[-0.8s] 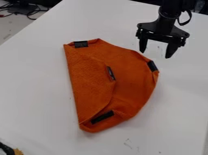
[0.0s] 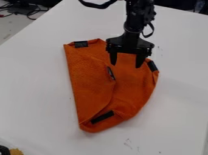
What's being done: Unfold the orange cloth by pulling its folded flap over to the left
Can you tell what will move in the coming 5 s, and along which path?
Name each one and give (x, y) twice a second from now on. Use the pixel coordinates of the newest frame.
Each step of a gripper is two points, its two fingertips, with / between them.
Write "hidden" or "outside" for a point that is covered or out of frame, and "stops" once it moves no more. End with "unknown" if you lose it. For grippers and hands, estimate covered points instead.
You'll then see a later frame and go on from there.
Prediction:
orange cloth: (109, 83) (109, 83) (109, 83) (109, 83) (109, 83) (108, 83) (106, 84) (102, 85) (93, 89) (87, 91) (85, 92)
black robot gripper: (113, 65)/(137, 68) (103, 71)/(126, 73) (100, 72)/(121, 73) (102, 75)/(118, 75) (106, 77)/(113, 77) (103, 72)/(107, 72) (85, 71)/(89, 71) (55, 83)/(59, 83) (36, 84)/(40, 83) (25, 90)/(36, 86) (13, 99)/(36, 92)

